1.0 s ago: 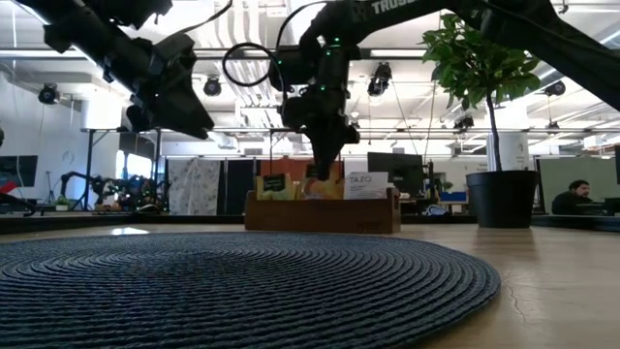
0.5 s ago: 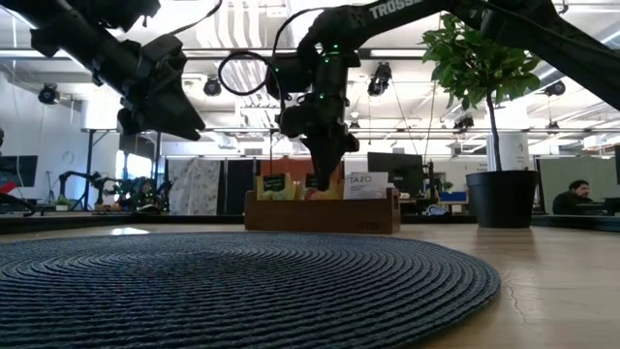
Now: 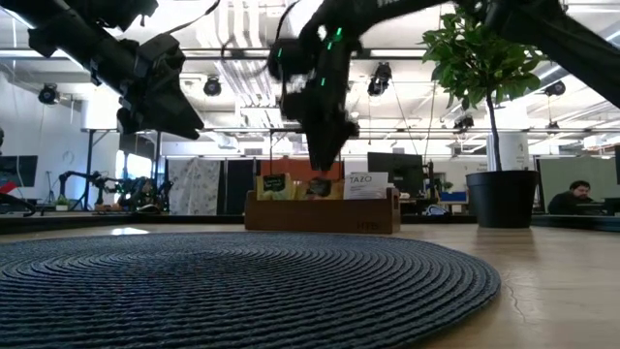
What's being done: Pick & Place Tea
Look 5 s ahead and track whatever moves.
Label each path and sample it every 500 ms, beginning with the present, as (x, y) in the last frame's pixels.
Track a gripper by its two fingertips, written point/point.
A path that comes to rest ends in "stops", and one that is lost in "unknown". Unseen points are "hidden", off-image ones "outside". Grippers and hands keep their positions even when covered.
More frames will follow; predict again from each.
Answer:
robot's left gripper: (197, 136)/(202, 128) (181, 127)/(182, 113) (150, 67)/(138, 48) (155, 99)/(149, 85) (160, 107)/(154, 92) stops
robot's right gripper: (316, 173)/(324, 176) (351, 39)/(355, 48) (409, 27)/(414, 45) (449, 98)/(454, 110) (425, 21)/(420, 38) (466, 54)/(458, 69) (487, 143)/(477, 149) (489, 127)/(480, 135) (491, 66)/(481, 79) (527, 56)/(503, 68) (526, 60)/(502, 72)

